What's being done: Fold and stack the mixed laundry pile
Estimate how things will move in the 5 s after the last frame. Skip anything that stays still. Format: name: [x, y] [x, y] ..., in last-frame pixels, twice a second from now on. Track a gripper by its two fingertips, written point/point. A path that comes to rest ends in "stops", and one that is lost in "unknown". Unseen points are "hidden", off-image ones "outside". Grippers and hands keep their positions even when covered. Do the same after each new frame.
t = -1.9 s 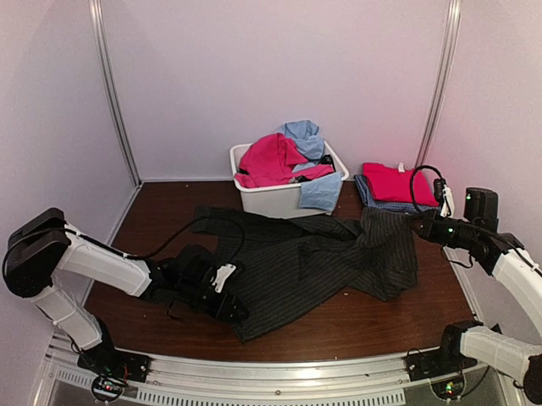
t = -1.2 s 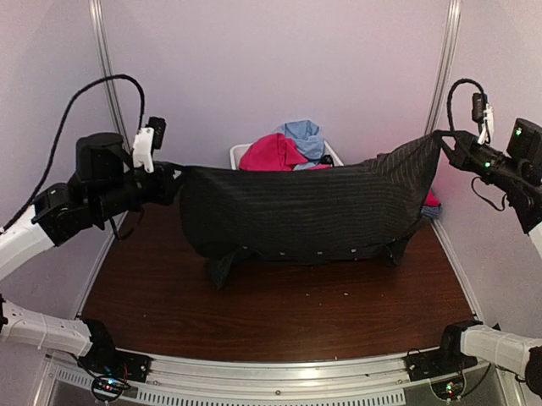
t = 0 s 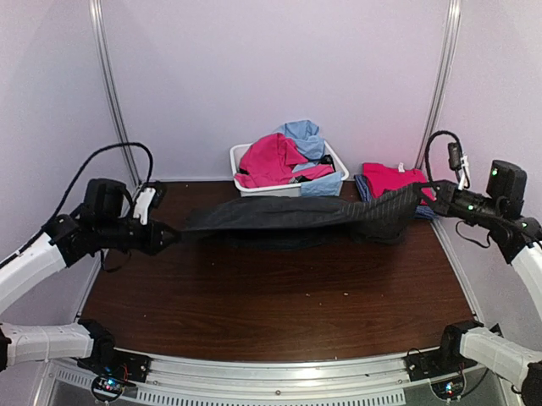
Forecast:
dark pinstriped shirt: [301, 219] [292, 266] stops
robot's left gripper: [179, 234]/[179, 234] [180, 292]/[180, 292] [179, 288]/[179, 288] [189, 291]/[190, 291] [185, 286]/[194, 288] [178, 274]/[199, 278] [184, 267]/[205, 272] [188, 266]/[208, 271] [188, 266]/[208, 271] stops
robot's right gripper: [414, 185]/[414, 185] [408, 252]/[408, 252] [395, 259]/[395, 259] [378, 225]/[378, 225] [354, 266]/[354, 266] [361, 273]/[385, 278] [414, 239]/[435, 258] [409, 240]/[424, 254] [409, 233]/[409, 233] [407, 217]/[418, 226] [400, 230]/[402, 231]

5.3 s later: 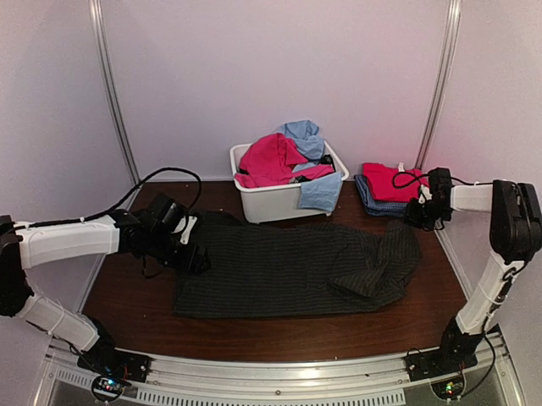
dark pinstriped shirt: [290, 267] [296, 261] [287, 261] [284, 260] [285, 258] [287, 256] [290, 252] [289, 254] [289, 254] [290, 251] [294, 241]
robot's left gripper: [189, 261]/[210, 266] [183, 235]/[207, 241] [167, 201]/[194, 206] [160, 208]/[187, 206] [162, 213]/[187, 210] [156, 215]/[182, 210] [163, 250]/[184, 247] [173, 273]/[189, 272] [184, 280]/[197, 280] [189, 280]/[189, 280] [185, 260]/[185, 260]
robot's right gripper: [405, 220]/[405, 220] [370, 153]/[370, 153] [254, 167]/[254, 167] [248, 171]/[248, 171] [251, 153]/[251, 153] [273, 140]/[273, 140] [284, 117]/[284, 117] [283, 136]/[283, 136] [285, 130]/[285, 130] [291, 121]/[291, 121] [309, 96]/[309, 96]

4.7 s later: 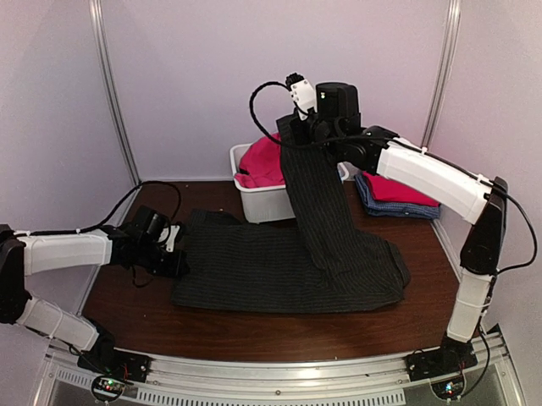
dark pinstriped shirt: [291, 249] [296, 236] [292, 235] [285, 250] [284, 256] [284, 259] [284, 260] [284, 260] [285, 264] [288, 269] [288, 276]
robot's left gripper: [188, 270]/[188, 270] [183, 254]/[183, 254] [187, 251]/[188, 251] [166, 235]/[184, 232] [132, 225]/[150, 215] [132, 237]/[149, 225] [135, 244]/[153, 231] [175, 249]/[191, 245] [181, 275]/[194, 272] [173, 265]/[189, 263] [196, 275]/[208, 273]
robot's right gripper: [298, 114]/[298, 114] [313, 83]/[313, 83] [310, 89]/[310, 89] [266, 133]/[266, 133] [214, 197]/[214, 197] [184, 214]/[184, 214] [207, 247]/[229, 228] [321, 231]/[336, 227] [337, 268]/[352, 266] [350, 252]/[367, 252] [340, 269]/[353, 268]

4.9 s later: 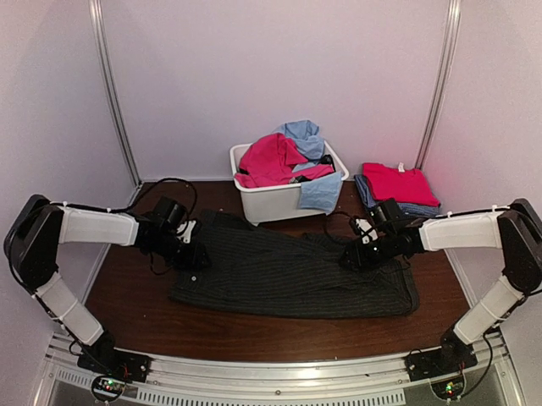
dark pinstriped shirt: [290, 274] [281, 292] [279, 295] [278, 295] [278, 294] [278, 294] [279, 289] [281, 291] [281, 290] [282, 289] [285, 286]
robot's left gripper: [198, 266]/[211, 265] [173, 298]/[188, 295] [196, 228]/[216, 224] [195, 212]/[220, 209] [201, 219]/[214, 220] [211, 197]/[212, 197] [239, 163]/[239, 163] [264, 179]/[263, 181] [270, 179]/[270, 181] [271, 159]/[267, 168] [228, 115]/[247, 133]
robot's right gripper: [339, 264]/[353, 263] [330, 303]/[344, 300] [341, 241]/[356, 241] [328, 252]/[342, 251] [323, 254]/[336, 253] [334, 216]/[348, 215] [329, 175]/[341, 173] [288, 184]/[288, 173] [272, 190]/[269, 177] [271, 184]/[271, 184] [314, 132]/[314, 132]

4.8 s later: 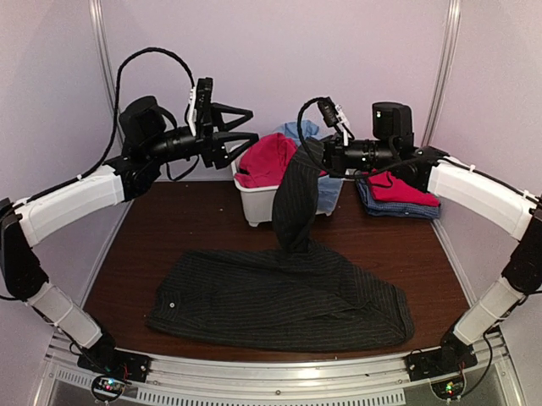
robot's left gripper: [252, 116]/[257, 138] [198, 193]/[225, 202] [181, 263]/[203, 268] [179, 263]/[199, 266] [174, 248]/[200, 251] [257, 215]/[272, 228] [285, 215]/[304, 226] [257, 221]/[276, 228] [268, 221]/[286, 229] stops
robot's right gripper: [297, 154]/[297, 154] [360, 87]/[360, 87] [397, 68]/[397, 68] [335, 92]/[335, 92] [307, 141]/[332, 120] [364, 214]/[377, 214] [352, 250]/[361, 253] [342, 249]/[345, 250] [362, 235]/[367, 236] [345, 254]/[354, 255] [332, 260]/[347, 258]

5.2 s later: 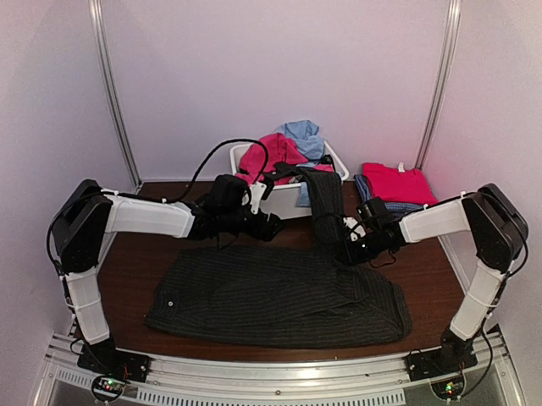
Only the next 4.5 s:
dark pinstriped shirt: [289, 285] [293, 280] [298, 275] [298, 274] [293, 278] [292, 282] [291, 286] stops
robot's left gripper: [265, 217]/[284, 226] [228, 230]/[249, 235] [208, 256]/[226, 261] [163, 277]/[179, 279] [172, 247]/[194, 250] [180, 279]/[196, 280] [169, 251]/[192, 246] [171, 263]/[191, 255] [195, 258]/[205, 250] [188, 205]/[193, 202]
robot's right gripper: [337, 260]/[341, 259] [363, 236]/[363, 236] [369, 235]/[370, 235] [377, 236]/[382, 235] [358, 241]/[363, 240] [353, 273]/[359, 272] [351, 260]/[363, 260] [304, 259]/[314, 256] [279, 282]/[288, 280] [282, 284]/[290, 282]

